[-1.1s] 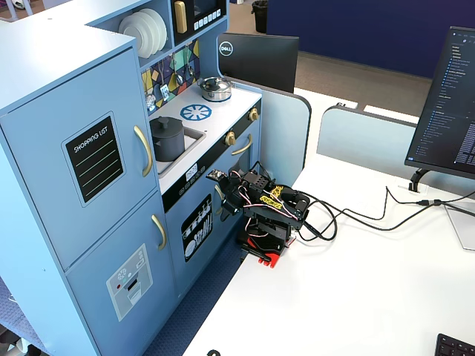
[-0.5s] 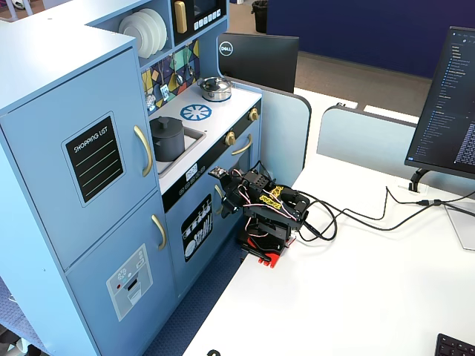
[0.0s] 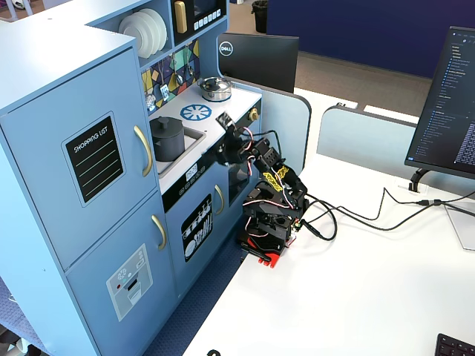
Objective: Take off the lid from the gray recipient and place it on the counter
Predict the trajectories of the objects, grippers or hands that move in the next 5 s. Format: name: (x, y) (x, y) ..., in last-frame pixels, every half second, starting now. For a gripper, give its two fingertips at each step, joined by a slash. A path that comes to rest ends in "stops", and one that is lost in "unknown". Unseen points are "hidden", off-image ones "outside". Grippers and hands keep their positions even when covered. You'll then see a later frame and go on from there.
gray pot lid: (165, 127) (165, 127) (165, 127) (165, 127) (165, 126) (165, 125) (180, 122) (195, 120) (211, 117) stops
black robot gripper: (201, 157)/(205, 154) (180, 135)/(189, 128) (166, 129)/(177, 121) (159, 128)/(170, 120) (155, 126)/(162, 120) (156, 124)/(160, 120) (172, 120)/(177, 117) (189, 117)/(193, 114) (205, 113)/(210, 111) (205, 116)/(211, 113) (195, 119)/(211, 114)

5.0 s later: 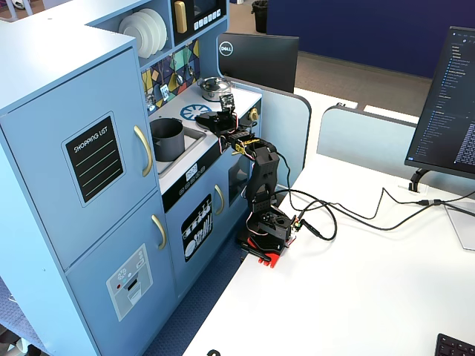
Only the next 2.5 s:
black robot gripper: (195, 119)/(212, 113) (196, 125)/(210, 119) (204, 171)/(210, 168) (214, 210)/(216, 207) (222, 221)/(223, 218) (222, 221)/(223, 218)

